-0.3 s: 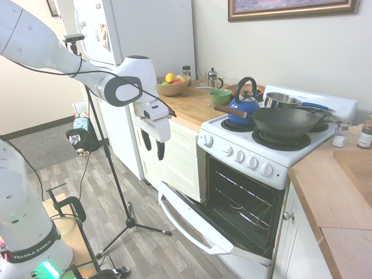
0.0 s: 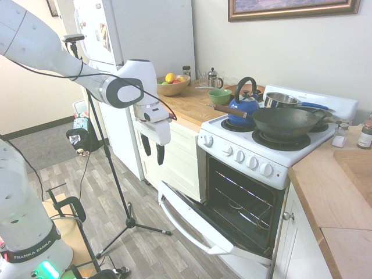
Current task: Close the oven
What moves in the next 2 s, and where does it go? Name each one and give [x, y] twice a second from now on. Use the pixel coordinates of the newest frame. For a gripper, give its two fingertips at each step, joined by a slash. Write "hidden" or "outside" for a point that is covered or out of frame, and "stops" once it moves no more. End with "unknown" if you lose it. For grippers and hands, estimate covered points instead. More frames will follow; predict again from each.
robot gripper: [149, 155]/[160, 164] [153, 188]/[164, 200] [161, 211]/[171, 224] [171, 214]/[181, 226] [174, 212]/[185, 223]

